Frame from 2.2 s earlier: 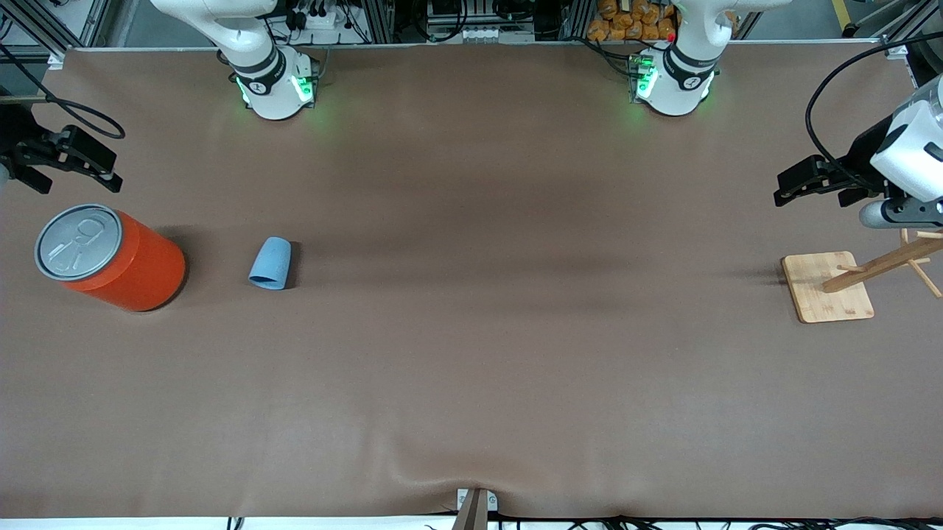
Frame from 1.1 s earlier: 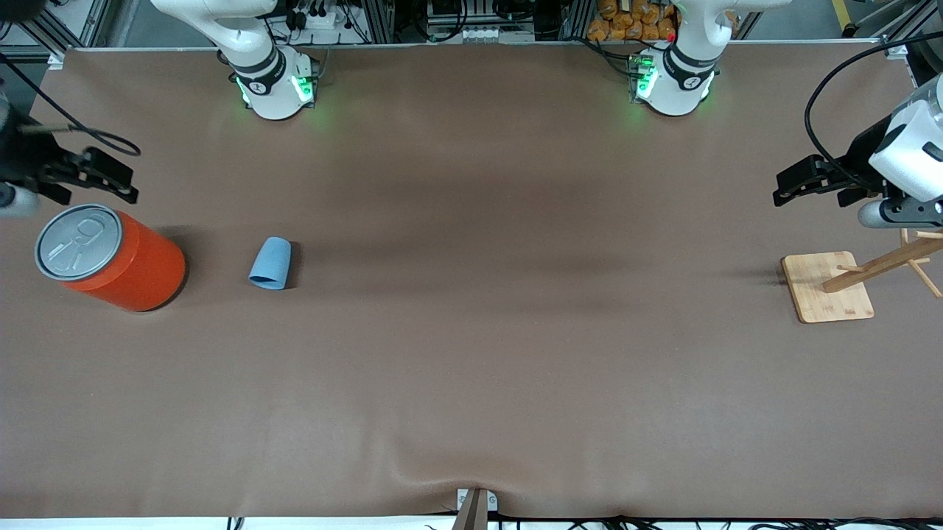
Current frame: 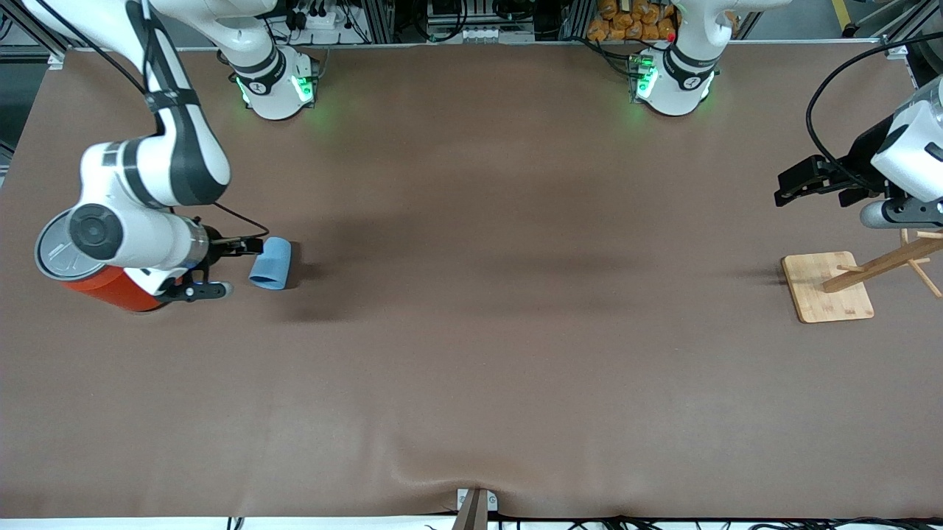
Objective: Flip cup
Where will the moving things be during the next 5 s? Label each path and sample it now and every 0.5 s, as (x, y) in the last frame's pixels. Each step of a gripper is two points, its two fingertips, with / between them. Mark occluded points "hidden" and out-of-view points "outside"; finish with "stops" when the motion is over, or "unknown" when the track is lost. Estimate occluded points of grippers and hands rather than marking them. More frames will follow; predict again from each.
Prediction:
blue cup: (271, 264) (271, 264) (271, 264) (271, 264) (270, 264) (292, 269) (367, 279) (463, 288) (510, 261) stops
robot's left gripper: (779, 201)/(838, 201) (779, 201)/(838, 201) (779, 201)/(838, 201) (780, 201)/(839, 201) (780, 201)/(839, 201) (779, 201)/(838, 201) (779, 201)/(838, 201) (790, 204)/(849, 201) (785, 236)/(841, 231) (715, 273)/(758, 269) (633, 277)/(663, 270)
robot's right gripper: (213, 252)/(255, 249) (236, 259)/(276, 255) (246, 267)/(284, 264) (249, 269)/(286, 266) (252, 269)/(283, 266) (263, 278)/(298, 271) (358, 288)/(390, 266) (459, 303)/(474, 272) (513, 276)/(517, 247) (515, 274)/(518, 246) (518, 270)/(521, 242)

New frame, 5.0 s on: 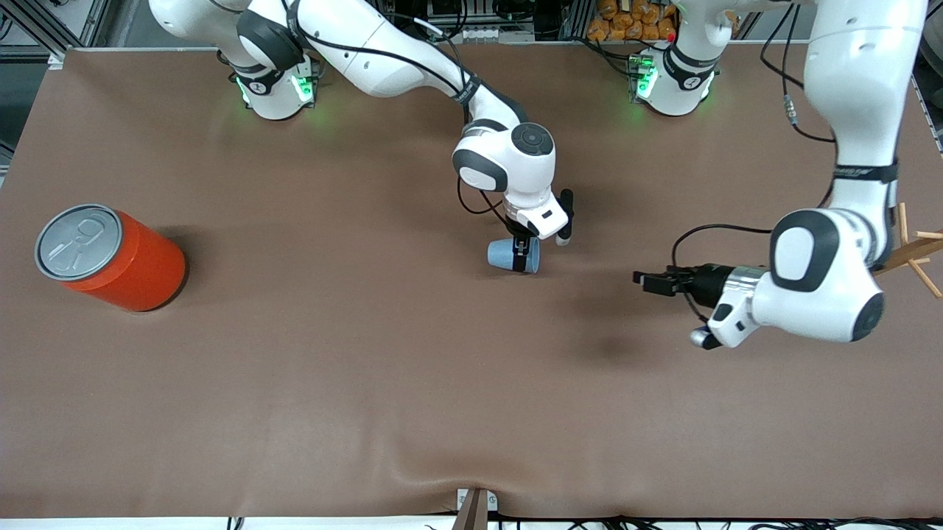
blue cup: (514, 255) (517, 255) (518, 253) (518, 250) (519, 248) (525, 239) (554, 248) (659, 306) hidden hidden hidden
robot's left gripper: (633, 277)/(664, 270) (585, 277)/(613, 268) (561, 283)/(590, 272) (545, 279)/(574, 266) (515, 260)/(547, 248) (517, 251)/(534, 246) (540, 262)/(543, 261) (650, 324)/(652, 323) (680, 360)/(683, 358) (682, 364)/(685, 362) (692, 376)/(694, 374)
robot's right gripper: (518, 270)/(521, 242) (518, 271)/(521, 239) (515, 266)/(520, 233) (483, 260)/(496, 224) (364, 296)/(400, 257) (226, 302)/(279, 268) (123, 305)/(182, 281) (77, 254)/(140, 256) (83, 205)/(137, 222) (71, 180)/(122, 195) (60, 183)/(112, 194)

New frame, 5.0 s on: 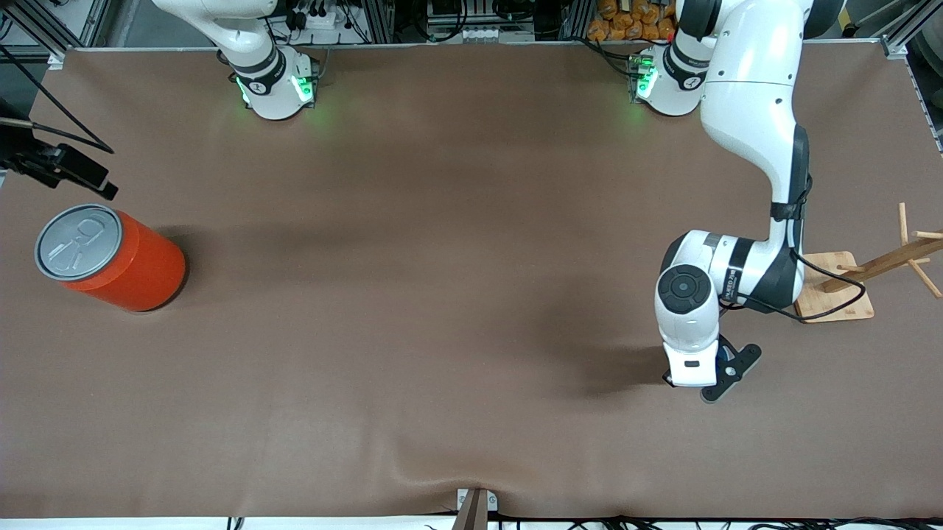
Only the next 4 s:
robot's left gripper: (692, 376)/(694, 374) (686, 387)/(705, 367) (706, 387)/(741, 355) (763, 325)/(813, 306) (767, 249)/(823, 246) (786, 215)/(847, 218) (787, 177)/(854, 179) (783, 167)/(848, 170) (786, 165)/(851, 167)
robot's right gripper: (60, 183)/(112, 194) (36, 168)/(87, 177) (36, 166)/(97, 175) (34, 164)/(98, 171) stops

